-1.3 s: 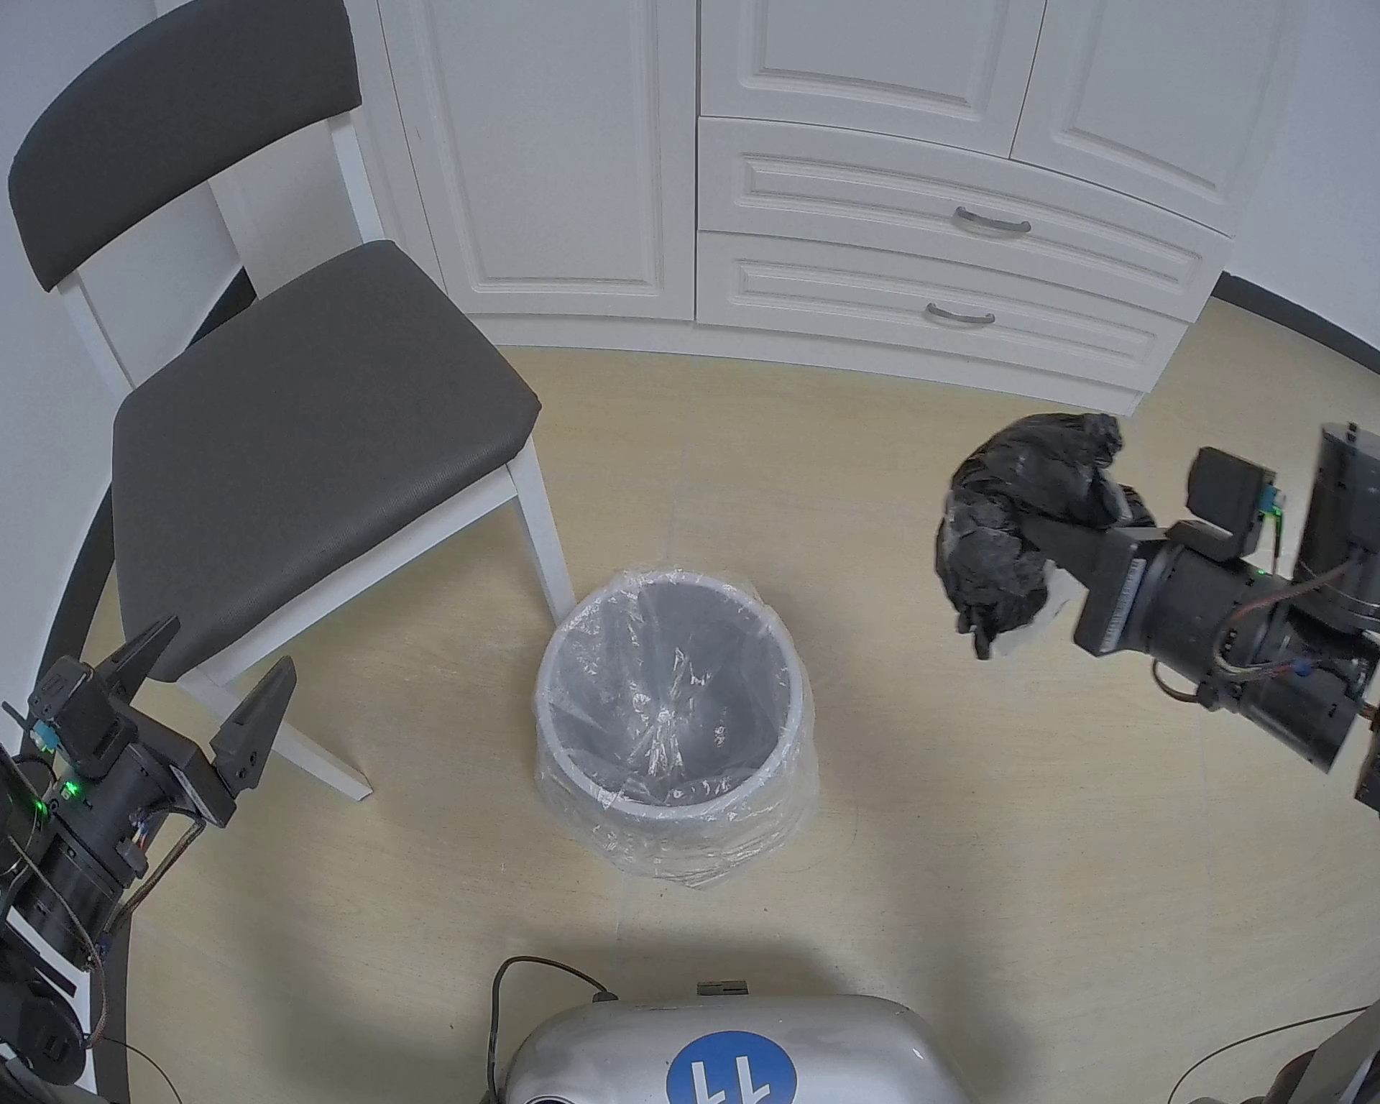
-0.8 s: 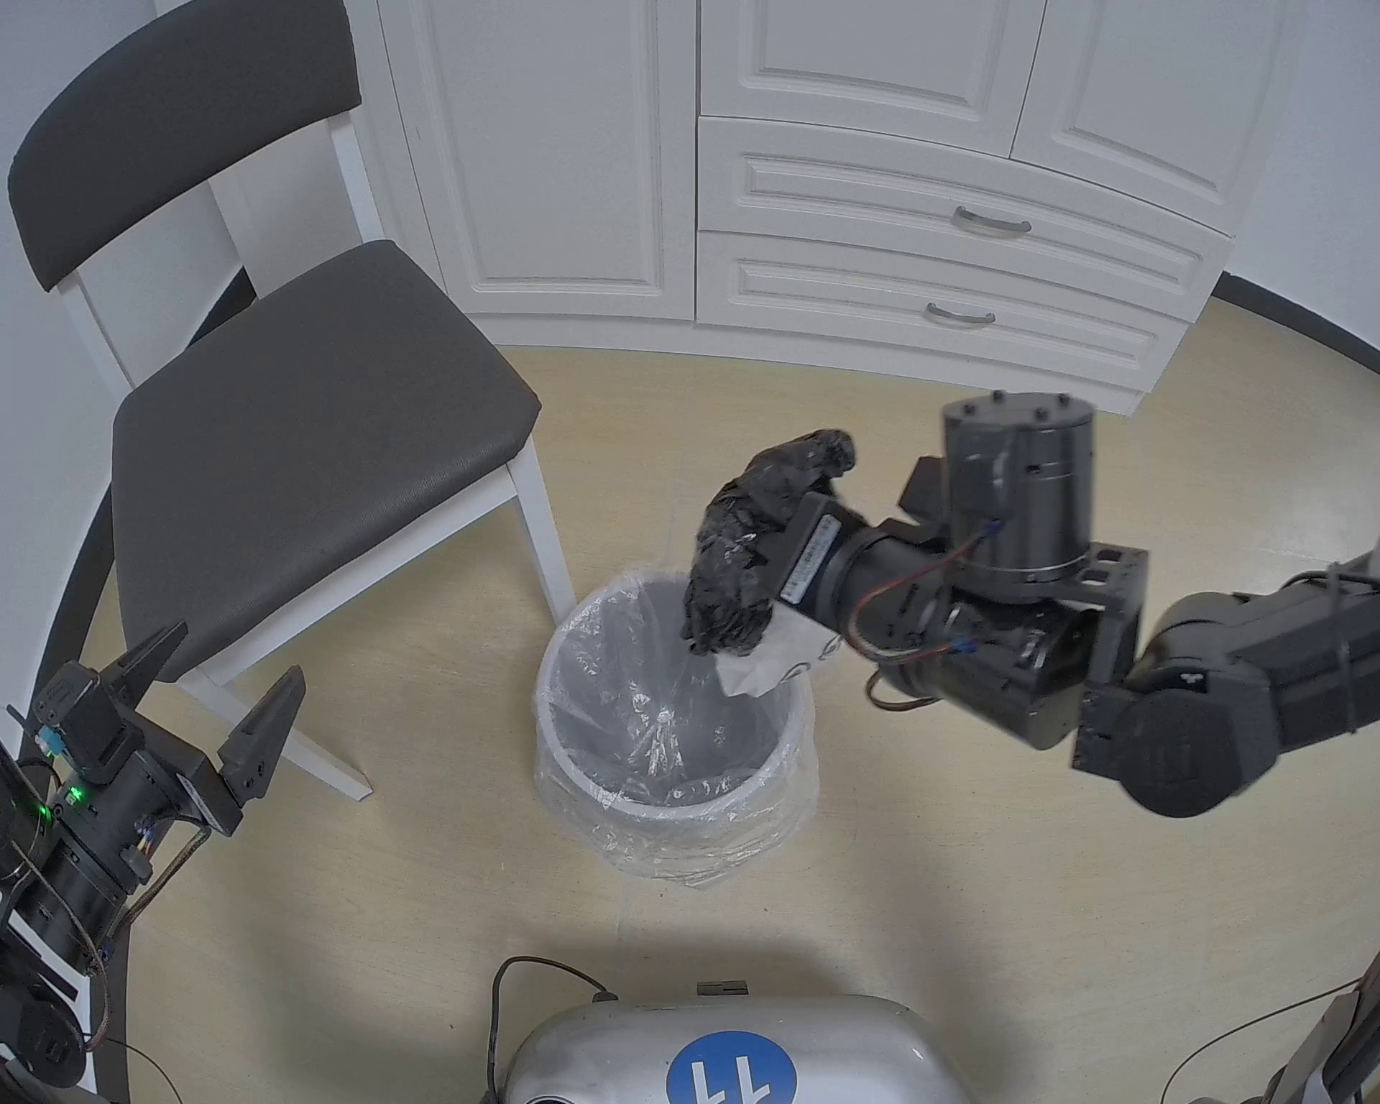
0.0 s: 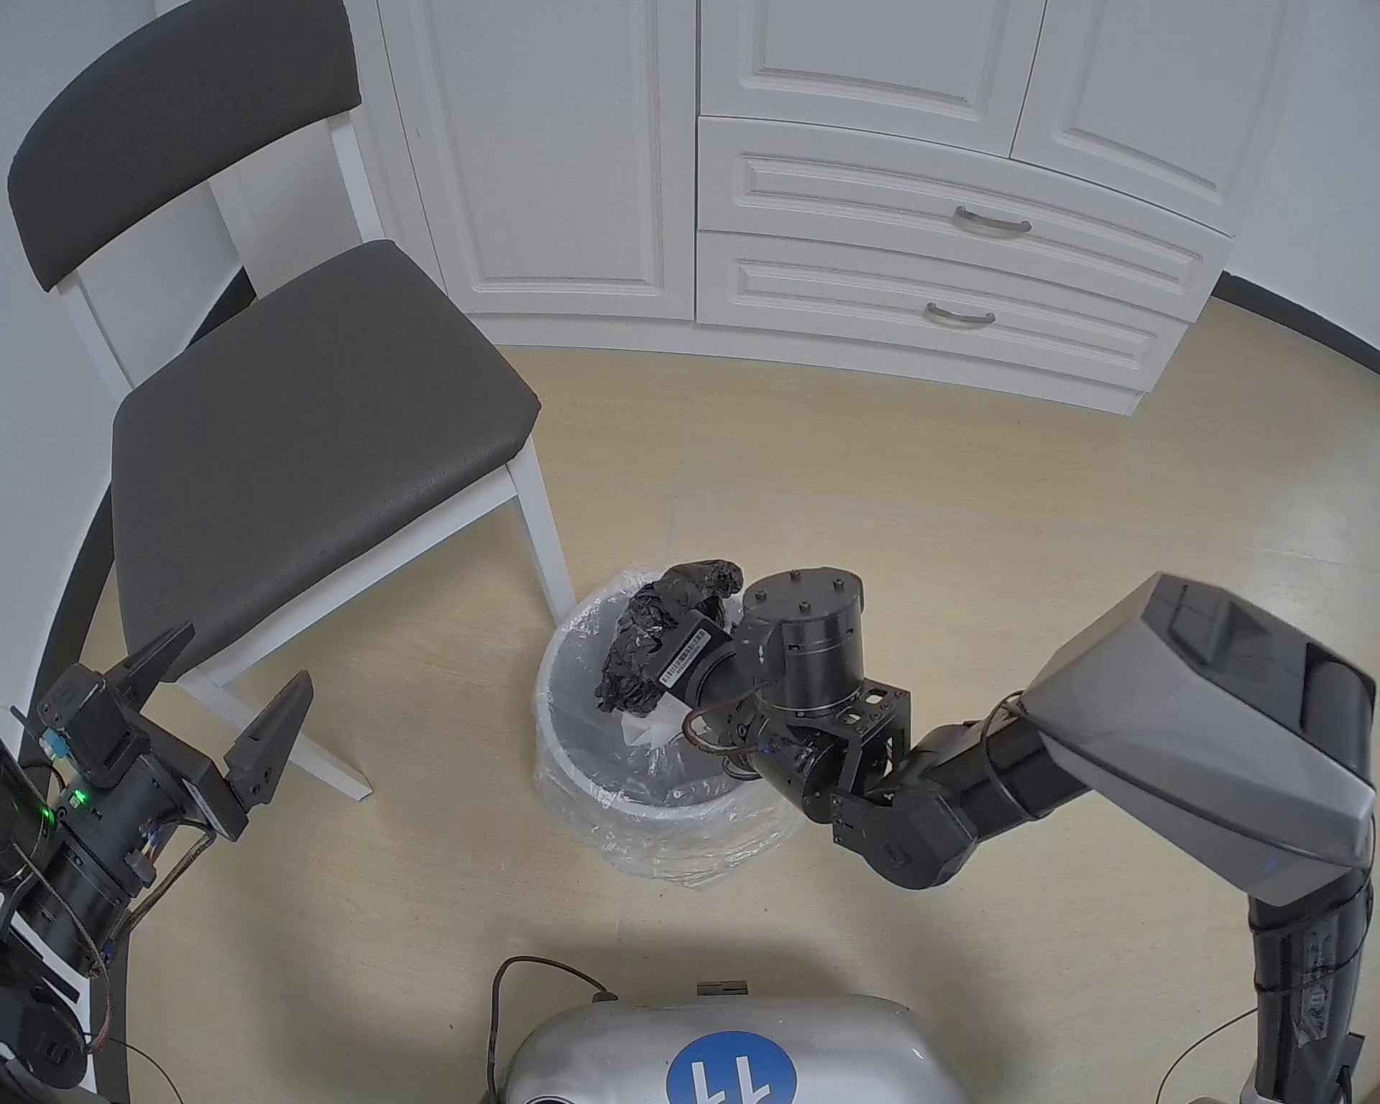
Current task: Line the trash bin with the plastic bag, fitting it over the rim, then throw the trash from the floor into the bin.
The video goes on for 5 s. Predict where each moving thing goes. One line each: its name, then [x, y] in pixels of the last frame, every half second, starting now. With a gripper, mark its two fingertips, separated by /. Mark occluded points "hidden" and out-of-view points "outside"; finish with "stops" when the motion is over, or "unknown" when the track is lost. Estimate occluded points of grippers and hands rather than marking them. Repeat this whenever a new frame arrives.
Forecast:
crumpled black plastic trash: [673, 647] [690, 682] [690, 707] [688, 716] [674, 723] [661, 730] stops
robot's left gripper: [189, 632]/[302, 680] [191, 635]/[304, 683] [192, 636]/[305, 684] [193, 636]/[305, 684] [191, 635]/[304, 683] [191, 634]/[303, 682] [191, 634]/[304, 682] [127, 609]/[240, 646] [23, 583]/[127, 602] outside/[8, 723] outside
robot's right gripper: [670, 636]/[676, 640] [695, 679]/[700, 683] [690, 703]/[695, 706] [688, 712]/[693, 715] [666, 700]/[714, 727] [648, 674]/[729, 720] [684, 617]/[793, 633] [970, 578]/[1083, 561] [1289, 569]/[1368, 570] outside outside

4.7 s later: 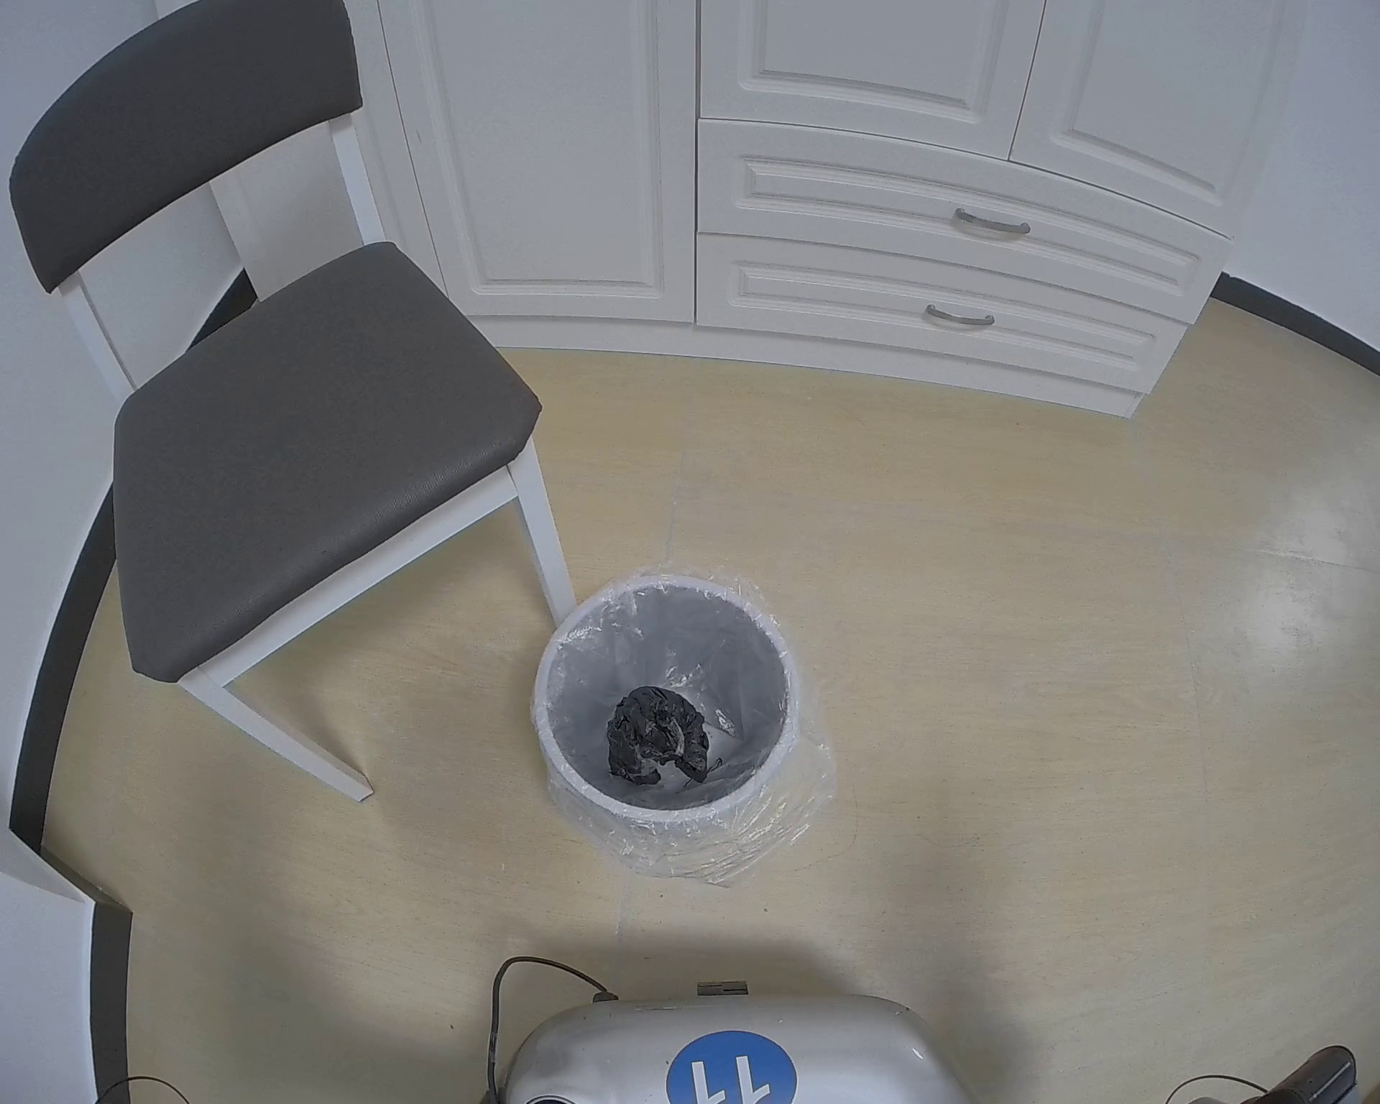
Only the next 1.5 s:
robot's left gripper: outside outside [38, 914]/[129, 948] [51, 919]/[144, 962]
robot's right gripper: outside outside [1356, 867]/outside [1314, 909]/outside

